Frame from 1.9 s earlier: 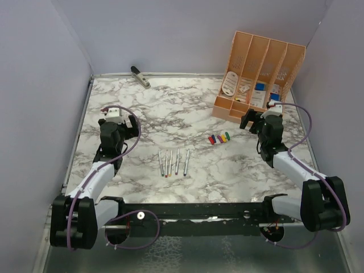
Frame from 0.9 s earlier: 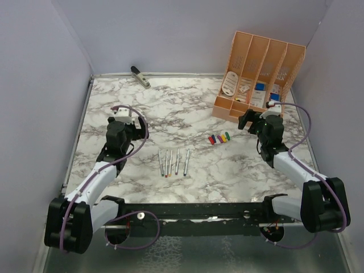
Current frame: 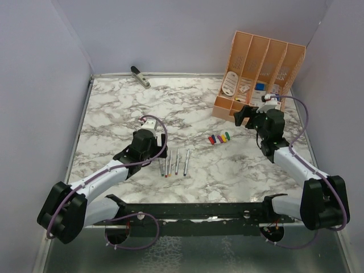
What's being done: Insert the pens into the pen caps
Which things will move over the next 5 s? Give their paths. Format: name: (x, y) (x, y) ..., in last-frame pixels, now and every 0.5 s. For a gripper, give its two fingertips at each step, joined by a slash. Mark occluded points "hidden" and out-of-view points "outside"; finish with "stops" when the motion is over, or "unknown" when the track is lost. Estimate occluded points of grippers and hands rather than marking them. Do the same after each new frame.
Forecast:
white pen with green tip: (161, 163) (161, 163) (161, 163) (161, 163) (161, 163) (161, 163) (162, 163) (163, 163) (162, 165) hidden (180, 143)
robot's left gripper: (149, 145)/(167, 147) (153, 156)/(161, 156) (153, 157)/(162, 157) (154, 159)/(163, 159) (158, 163)/(166, 162) (158, 165)/(165, 164) (162, 163)/(165, 163) (163, 163)/(164, 163) (161, 163)/(162, 163) (162, 152)/(163, 152) (179, 143)/(180, 143)
robot's right gripper: (235, 113)/(252, 113) (236, 110)/(254, 110) (236, 111)/(254, 111) (238, 112)/(255, 113) (241, 110)/(259, 112) (243, 110)/(260, 112) (244, 110)/(261, 113) (247, 111)/(260, 112) (250, 113)/(252, 113) (235, 121)/(241, 122) (225, 125)/(231, 125)

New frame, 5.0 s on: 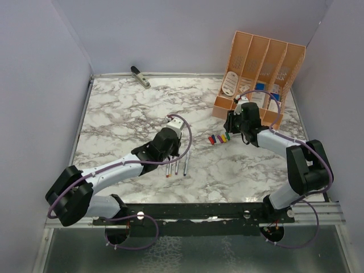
white pen with green tip: (180, 143) (188, 142) (194, 143) (195, 140) (197, 138) (201, 134) (205, 130) (206, 127) (206, 126) (206, 126) (200, 131)
green pen cap: (227, 136) (227, 136) (228, 136) (228, 136) hidden hidden (217, 107) (213, 111) (210, 114) (209, 114) (213, 108)
robot's left gripper: (179, 143)/(180, 143) (194, 141)/(195, 141) (196, 139)/(197, 140) (196, 138)/(197, 139) (197, 137)/(198, 138) (204, 132)/(205, 133) (205, 129)/(206, 130) (208, 124)/(208, 125) (208, 123)/(209, 124) (208, 123)/(209, 124) (199, 129)/(200, 130)
robot's right gripper: (225, 125)/(231, 125) (226, 129)/(231, 129) (226, 131)/(230, 131) (226, 135)/(230, 135) (227, 132)/(228, 132) (224, 104)/(225, 104) (216, 108)/(217, 107) (212, 112)/(213, 111) (209, 114)/(210, 114) (208, 115)/(209, 114) (214, 107)/(215, 106)

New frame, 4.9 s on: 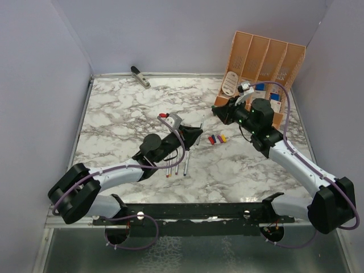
white pen with green tip: (200, 131) (198, 132) (201, 136) (204, 137) (206, 138) stops
green pen cap: (213, 109) (214, 107) (213, 110) (212, 114) (212, 117) (212, 118) (211, 119) (210, 121) (209, 124) stops
robot's left gripper: (201, 129)/(202, 129) (199, 132)/(199, 133) (202, 135)/(203, 136) (204, 135)/(205, 136) (207, 137)/(207, 138) stops
robot's right gripper: (213, 109)/(214, 108) (214, 105)/(215, 104) (214, 109)/(214, 108) (212, 114)/(212, 113) (213, 117)/(213, 116) (213, 117)/(213, 115) (212, 117)/(212, 116) (211, 119)/(211, 118) (210, 122)/(210, 121) stops

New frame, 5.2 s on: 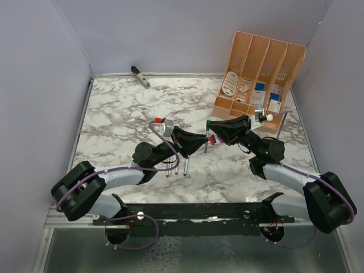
white pen with green tip: (206, 139) (206, 138) (203, 136) (198, 131) hidden (147, 121) (148, 121) (149, 121) hidden (149, 121) (149, 121)
green pen cap: (208, 125) (206, 126) (202, 123) (197, 117) hidden hidden hidden hidden hidden (150, 112) (150, 112)
robot's left gripper: (207, 135)/(207, 136) (206, 135)/(206, 136) (204, 135)/(205, 136) (195, 126)/(196, 127) (161, 113)/(162, 113) (146, 118)/(147, 118) (148, 120)/(149, 120) (143, 118)/(152, 117) (156, 130)/(165, 130) (161, 149)/(170, 150) (162, 155)/(170, 156)
robot's right gripper: (208, 125)/(208, 124) (206, 126)/(207, 125) (206, 126)/(206, 124) (209, 121)/(214, 112) (211, 111)/(218, 107) (210, 114)/(218, 110) (210, 114)/(218, 110) (211, 113)/(218, 110) (218, 109)/(223, 108) (224, 115)/(226, 116) (224, 117)/(225, 117)

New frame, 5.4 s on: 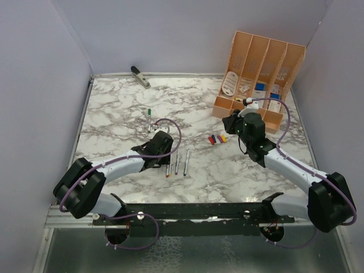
robot's left gripper: (161, 157)/(168, 158) (162, 159)/(169, 159) (163, 162)/(170, 162) (162, 165)/(168, 165) (163, 164)/(168, 164) (163, 165)/(168, 165) (165, 165)/(168, 166) (164, 169)/(168, 169) stops

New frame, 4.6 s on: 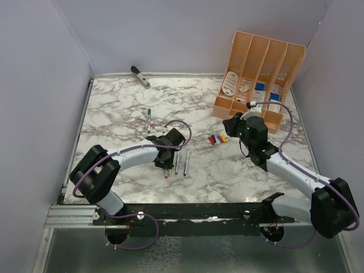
white pen with red tip: (167, 165) (167, 165) (167, 165) hidden hidden hidden (176, 139) stops
robot's left gripper: (164, 170)/(168, 170) (166, 170)/(168, 170) (167, 170)/(167, 170) (160, 162)/(160, 162) (166, 142)/(166, 142) (176, 138)/(176, 138) (177, 140)/(177, 140) stops
robot's right gripper: (224, 121)/(225, 121) (224, 121)/(225, 121) (223, 122)/(225, 122) (222, 126)/(224, 126) (214, 128)/(216, 128) (209, 134)/(211, 133) (207, 137)/(209, 136) (207, 136)/(210, 135) (209, 137)/(212, 136) (209, 139)/(212, 138) (206, 140)/(207, 139)

